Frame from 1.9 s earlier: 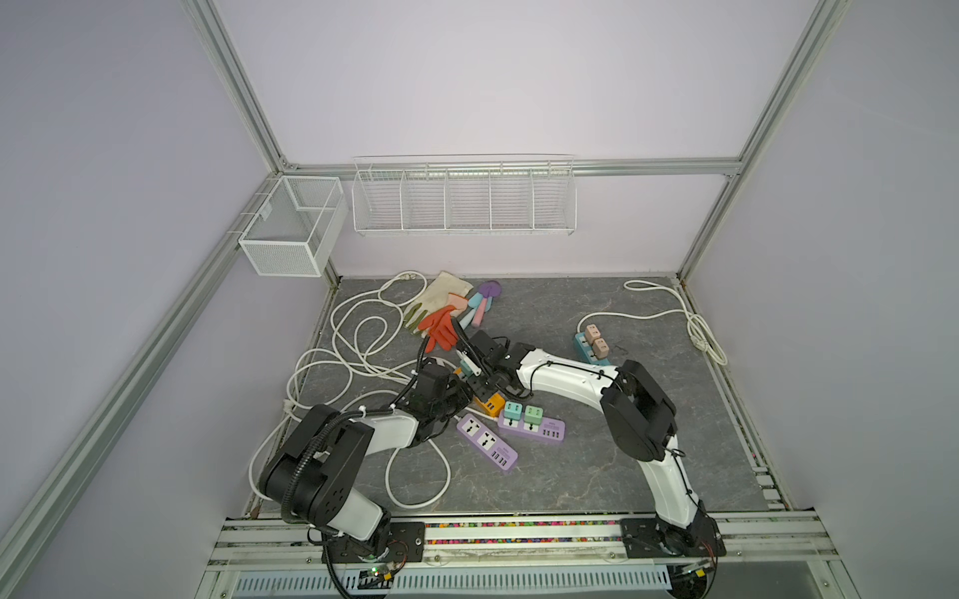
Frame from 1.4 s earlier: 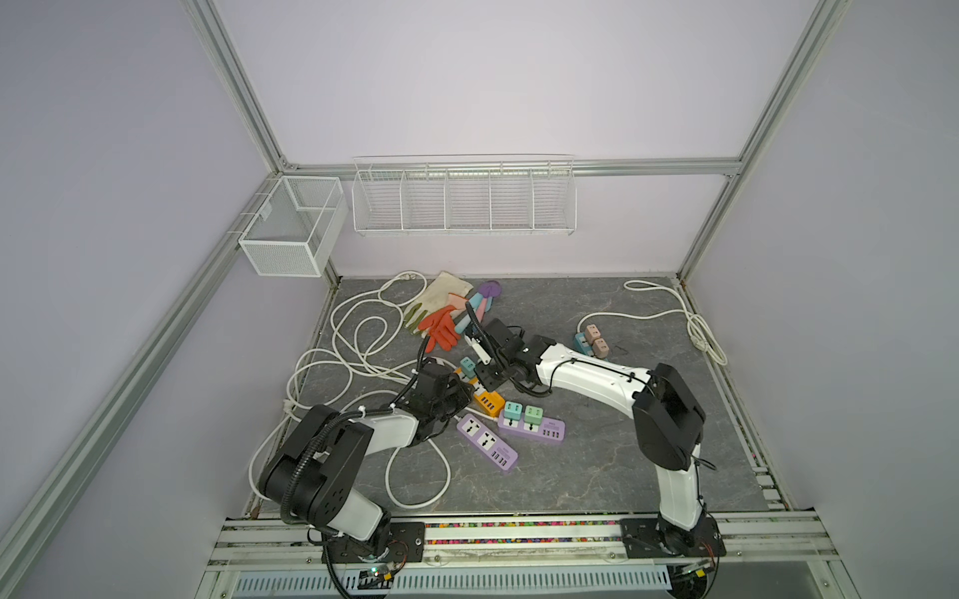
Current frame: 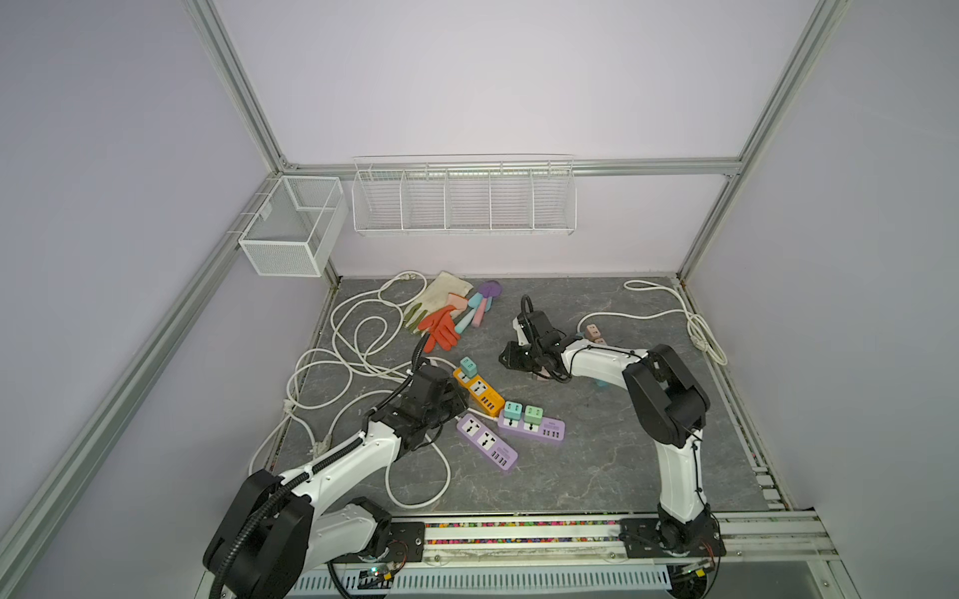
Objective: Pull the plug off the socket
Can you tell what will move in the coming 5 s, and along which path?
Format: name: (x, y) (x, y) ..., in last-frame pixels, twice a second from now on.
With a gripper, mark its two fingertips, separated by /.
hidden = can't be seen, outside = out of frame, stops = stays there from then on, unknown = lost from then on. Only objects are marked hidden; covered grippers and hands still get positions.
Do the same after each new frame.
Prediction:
left gripper: (458, 391)/(466, 404) (455, 389)/(462, 403) (452, 388)/(460, 401) (448, 380)/(455, 394) (448, 374)/(454, 388) (452, 371)/(458, 384) stops
right gripper: (501, 364)/(505, 350) (499, 365)/(503, 349) (502, 364)/(505, 346) (486, 376)/(494, 360) (468, 381)/(480, 367) (463, 375)/(474, 362) stops

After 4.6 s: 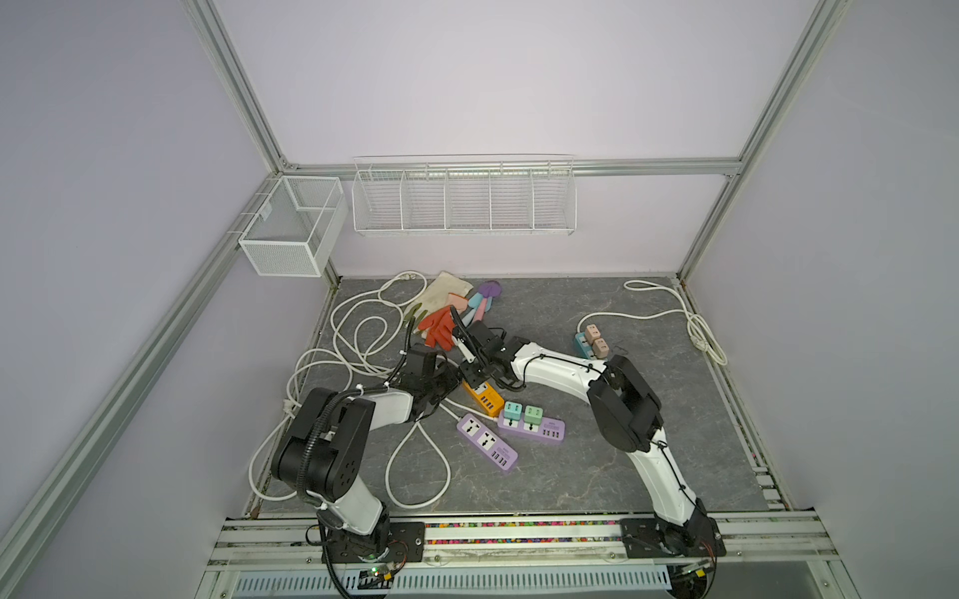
left gripper: (457, 371)/(463, 383) (457, 371)/(463, 383) (457, 371)/(463, 383) (457, 371)/(463, 383) (457, 371)/(463, 383) (457, 372)/(463, 384) (458, 374)/(465, 386) (462, 377)/(469, 390) (468, 382)/(475, 396) stops
right gripper: (465, 373)/(475, 361) (465, 373)/(475, 361) (465, 373)/(475, 361) (465, 373)/(475, 361) (465, 373)/(475, 361) (474, 365)/(483, 352) (496, 361)/(501, 348) (505, 366)/(508, 353) (504, 373)/(507, 360) (505, 378)/(508, 365) (505, 382)/(508, 368)

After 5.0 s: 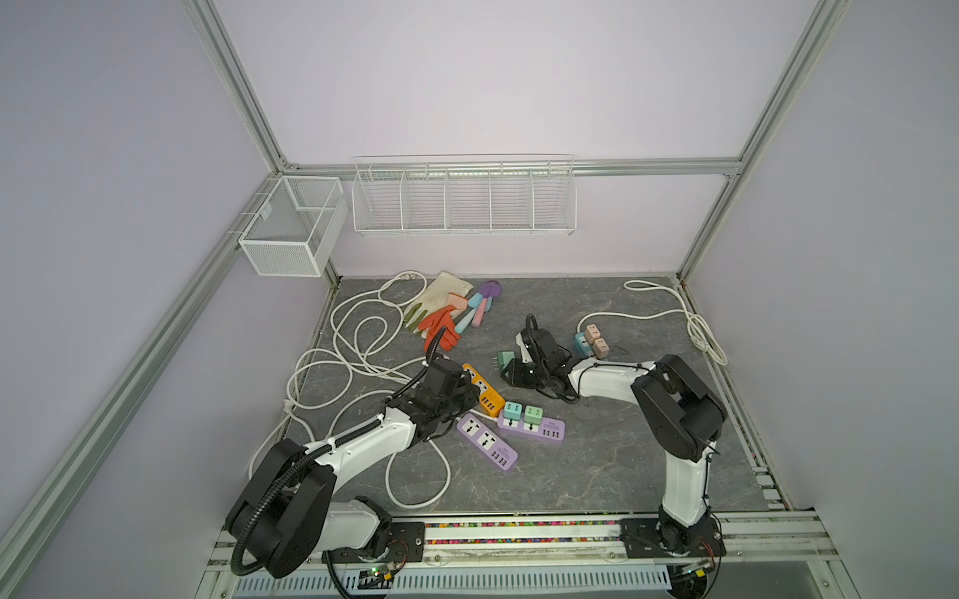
orange power strip: (482, 389) (482, 389) (481, 389) (481, 389) (481, 389) (482, 387) (488, 378) (495, 373) stops
teal cube plug: (512, 410) (512, 410) (512, 410) (512, 410) (512, 410) (515, 409) (524, 403) stops
left gripper: (472, 385)/(479, 398) (472, 385)/(479, 399) (473, 389)/(480, 403) (484, 400)/(490, 415) (493, 409)/(497, 424) (501, 414)/(505, 429) (511, 407)/(516, 422) (516, 402)/(522, 417) (522, 411)/(528, 426) (526, 415)/(532, 428) (530, 416)/(536, 428)
right gripper: (505, 382)/(508, 368) (503, 381)/(506, 364) (506, 375)/(509, 357) (527, 388)/(530, 371) (547, 409)/(551, 393) (558, 423)/(563, 408) (559, 434)/(564, 419) (564, 441)/(567, 426) (553, 431)/(561, 415) (547, 426)/(556, 411) (543, 424)/(553, 410)

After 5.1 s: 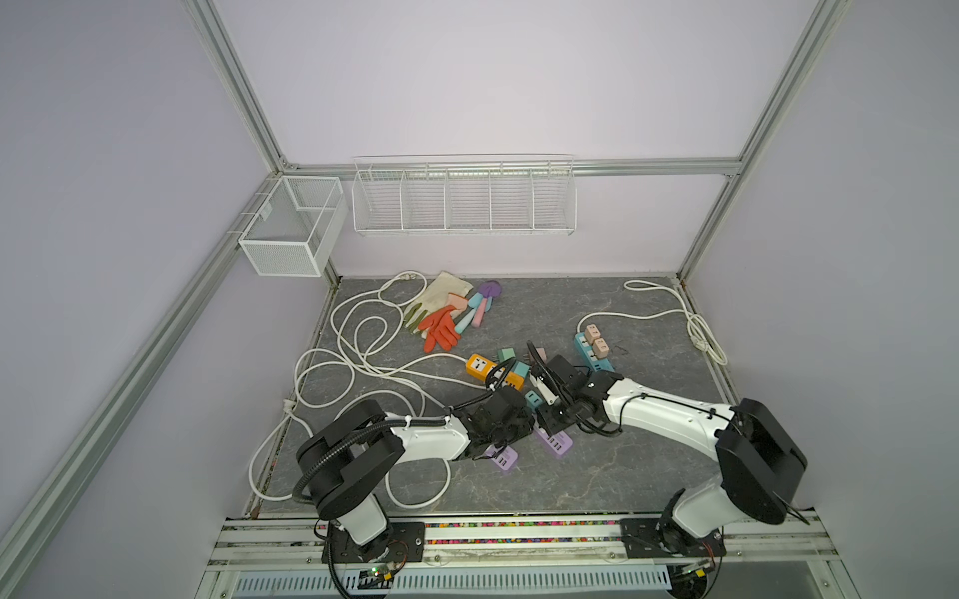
green cube plug: (547, 416) hidden hidden hidden hidden hidden hidden hidden (568, 392) (558, 390) (555, 392)
left gripper: (530, 416)/(536, 428) (530, 417)/(536, 429) (530, 418)/(536, 430) (530, 419)/(536, 431) (530, 419)/(536, 431) (530, 419)/(536, 431) (530, 416)/(536, 428) (529, 412)/(535, 426) (521, 404)/(526, 419) (512, 399)/(517, 414) (507, 398)/(511, 413)
right gripper: (542, 424)/(553, 410) (542, 424)/(553, 411) (541, 424)/(552, 411) (541, 424)/(551, 412) (541, 424)/(551, 412) (542, 423)/(553, 411) (553, 417)/(561, 404) (564, 411)/(570, 398) (564, 401)/(568, 386) (553, 396)/(558, 382) (549, 396)/(555, 383)

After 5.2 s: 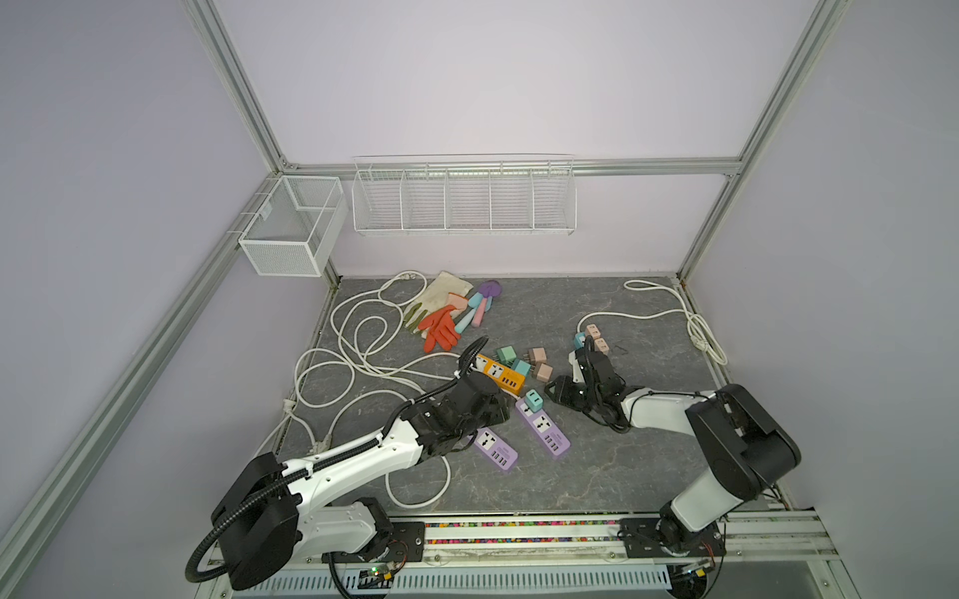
right gripper: (548, 397)/(554, 383) (548, 401)/(554, 384) (548, 412)/(554, 394) (539, 415)/(549, 399) (528, 408)/(540, 394) stops

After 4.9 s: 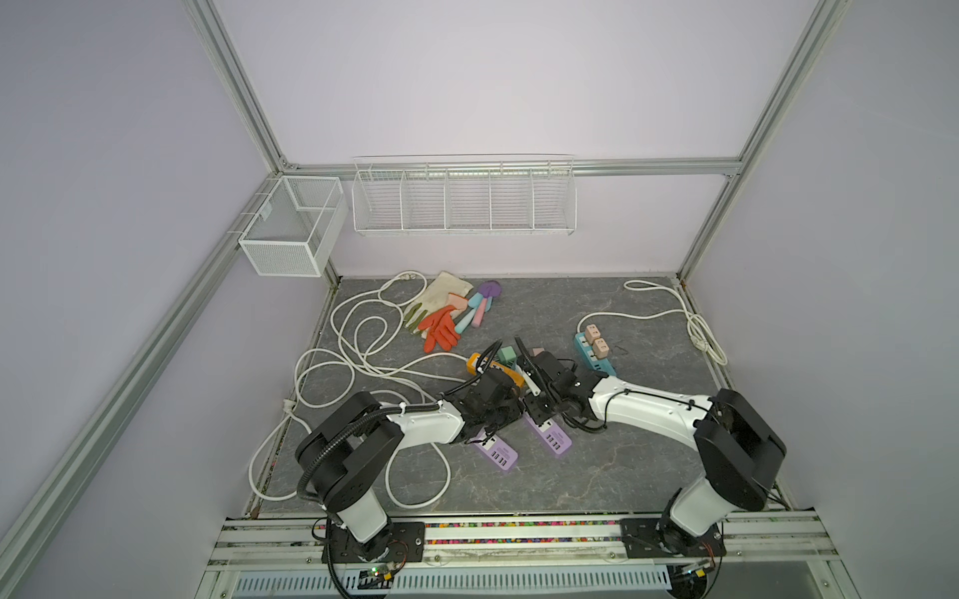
teal cube plug: hidden (550, 388) (574, 394) (579, 402) (572, 406) (559, 412) stops
left gripper: (518, 398)/(524, 412) (518, 395)/(524, 410) (518, 390)/(524, 405) (510, 395)/(515, 410) (507, 399)/(512, 414) (506, 400)/(511, 415) (506, 400)/(511, 415) (506, 400)/(511, 415) (511, 385)/(517, 401) (509, 377)/(515, 395) (508, 376)/(514, 394)
right gripper: (527, 406)/(539, 394) (544, 394)/(554, 382) (569, 402)/(575, 387) (574, 409)/(579, 395) (568, 413)/(572, 399) (554, 418)/(559, 404) (550, 419)/(554, 406) (557, 418)/(560, 398) (583, 392)/(584, 373) (583, 374)/(583, 355) (584, 370)/(584, 350)

